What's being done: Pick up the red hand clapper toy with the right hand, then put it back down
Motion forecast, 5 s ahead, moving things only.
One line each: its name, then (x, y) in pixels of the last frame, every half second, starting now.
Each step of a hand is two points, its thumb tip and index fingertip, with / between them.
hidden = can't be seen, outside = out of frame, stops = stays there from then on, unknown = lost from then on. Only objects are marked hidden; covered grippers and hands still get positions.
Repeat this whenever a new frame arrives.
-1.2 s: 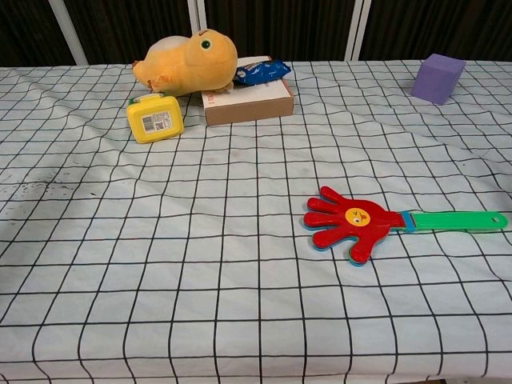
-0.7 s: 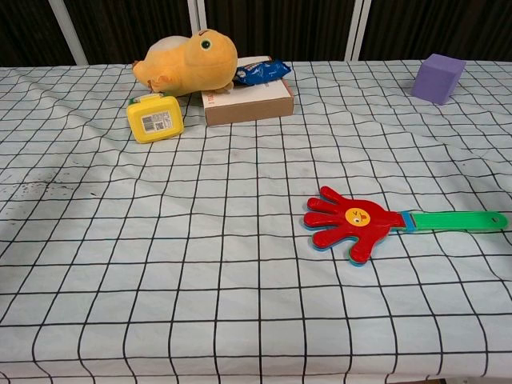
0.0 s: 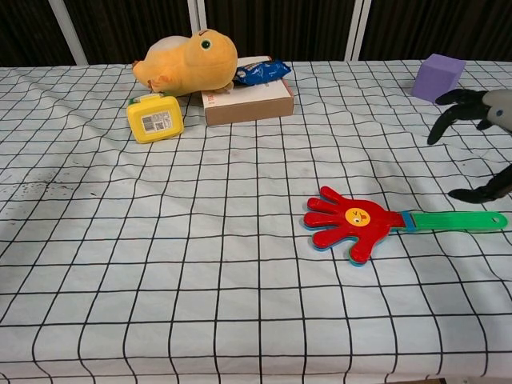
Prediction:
red hand clapper toy with green handle: (382, 222) (382, 222) (382, 222) (383, 222) (383, 217) (374, 195) (376, 173) (373, 133) (377, 41) (401, 93) (411, 76)
right five-fingered robot hand: (450, 194)/(430, 143) (414, 224)/(402, 184) (405, 229)/(398, 199) (401, 234)/(395, 207) (400, 227)/(397, 206) (393, 203)/(391, 182) (395, 180)/(394, 159) (390, 144)/(391, 124) (386, 58)/(393, 37) (418, 102)/(420, 81) (426, 83)/(429, 66)

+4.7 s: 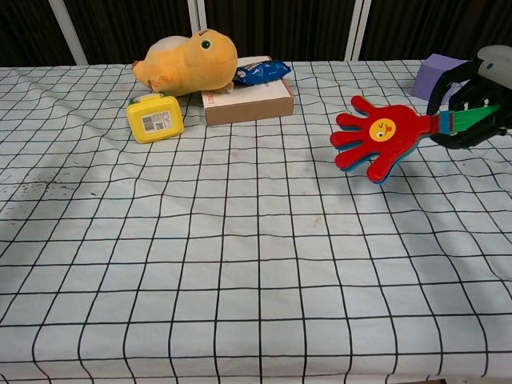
red hand clapper toy with green handle: (410, 132) (411, 39) (403, 78) (403, 64) (443, 6) (426, 29) (434, 13) hidden (403, 90) (389, 156) (396, 174)
right five-fingered robot hand: (431, 137)/(430, 115) (423, 47)/(428, 33) (423, 93)/(426, 70) (423, 80)/(426, 56) (446, 11)/(452, 6) (443, 49)/(449, 26) (443, 29)/(451, 10) outside (426, 102)/(428, 78) (406, 161)/(406, 141) (429, 169)/(416, 120)

